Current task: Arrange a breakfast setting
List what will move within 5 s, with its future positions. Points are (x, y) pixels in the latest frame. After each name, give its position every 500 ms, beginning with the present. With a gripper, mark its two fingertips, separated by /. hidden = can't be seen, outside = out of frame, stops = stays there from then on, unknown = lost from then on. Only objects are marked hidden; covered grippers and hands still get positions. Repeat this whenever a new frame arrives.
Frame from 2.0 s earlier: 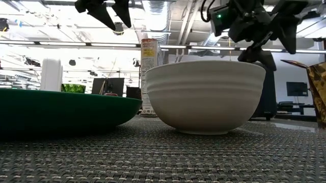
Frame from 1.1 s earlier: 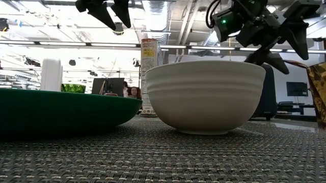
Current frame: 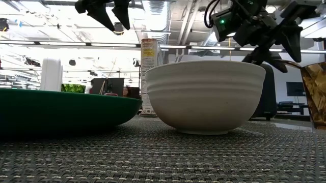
robot's left gripper: (115, 30)/(129, 28) (115, 30)/(129, 28) (115, 30)/(129, 28) (115, 30)/(129, 28) (115, 30)/(129, 28) (115, 30)/(129, 28) (115, 30)/(129, 28) (113, 34)/(127, 33) (113, 37)/(127, 36) (113, 38)/(127, 36) (114, 35)/(123, 39)
robot's right gripper: (299, 61)/(286, 72) (296, 57)/(283, 69) (290, 42)/(275, 55) (285, 47)/(268, 58) (287, 56)/(269, 66) (297, 55)/(279, 65) (305, 52)/(287, 63) (296, 40)/(281, 48) (287, 41)/(266, 52) (299, 33)/(287, 43) (296, 44)/(298, 47)

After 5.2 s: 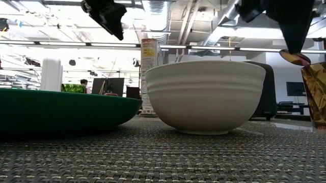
robot's right gripper: (293, 56)/(297, 55) (287, 65)/(294, 61) (286, 65)/(294, 61) (285, 62)/(295, 58) (283, 58)/(294, 55) (291, 56)/(295, 55) (294, 55)/(296, 54) (299, 44)/(300, 44) (286, 43)/(286, 44) (282, 33)/(273, 45) (287, 46)/(265, 60)

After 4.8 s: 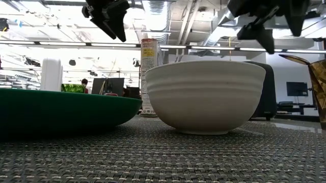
iridescent metal spoon: (309, 76) (309, 76) (310, 76) (312, 75) (312, 74) (309, 74) (304, 73) (297, 69) (289, 60) (282, 47) (278, 25)
amber faceted cup: (322, 94) (322, 94) (322, 94) (322, 94) (322, 94) (317, 95) (311, 96) (302, 97) (300, 97) stops
robot's right gripper: (296, 40)/(272, 56) (302, 42)/(274, 61) (310, 44)/(280, 62) (306, 47)/(286, 59) (300, 50)/(291, 56) (298, 50)/(293, 53) (295, 50)/(290, 54) (294, 40)/(292, 42) (294, 38)/(293, 39) (279, 16)/(279, 17) outside

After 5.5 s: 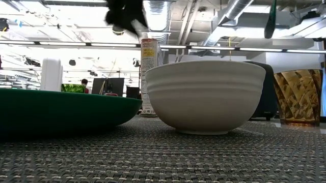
iridescent metal spoon: (274, 2) (191, 0) (176, 0) (176, 0) (176, 1) (171, 8) (159, 12) stops
robot's left gripper: (141, 35)/(149, 30) outside outside outside outside (174, 10)/(174, 10) (158, 15)/(158, 15) (146, 18)/(146, 18) (149, 15)/(149, 15) stops
robot's right gripper: outside outside outside outside outside outside outside outside/(184, 1) outside/(174, 7) (172, 3)/(175, 11) (173, 8)/(173, 9)

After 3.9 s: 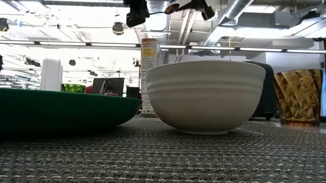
iridescent metal spoon: (158, 12) (158, 12) (158, 13) (161, 12) (195, 24) (232, 19) (255, 32) (274, 68) (292, 103) (292, 111) (289, 122)
robot's left gripper: (148, 15)/(148, 15) (148, 15)/(148, 15) (149, 15)/(149, 15) (152, 12)/(153, 16) (141, 20)/(143, 31) (137, 31)/(141, 32) (131, 8)/outside outside outside outside (117, 2)/outside
robot's right gripper: outside/(177, 7) (171, 1)/(175, 10) (173, 8)/(173, 9) (175, 9)/(176, 10) (203, 26)/(203, 26) (235, 24)/(235, 25) (261, 14)/(261, 15) (261, 55)/(260, 55) (265, 94)/(264, 94) (253, 93)/(252, 93) (252, 114)/(251, 115)

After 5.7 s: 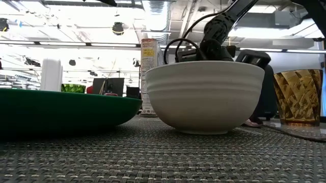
robot's left gripper: (117, 5)/outside (118, 5)/outside outside (104, 41)/(111, 41) (105, 79)/(112, 79) (107, 87)/(116, 86) (108, 89)/(116, 90) (107, 92)/(115, 93) (105, 97)/(114, 98) (108, 98)/(115, 99) (105, 98)/(110, 99)
robot's right gripper: (249, 117)/(242, 123) (243, 86)/(234, 99) (217, 28)/(214, 43) outside outside outside outside outside outside outside outside

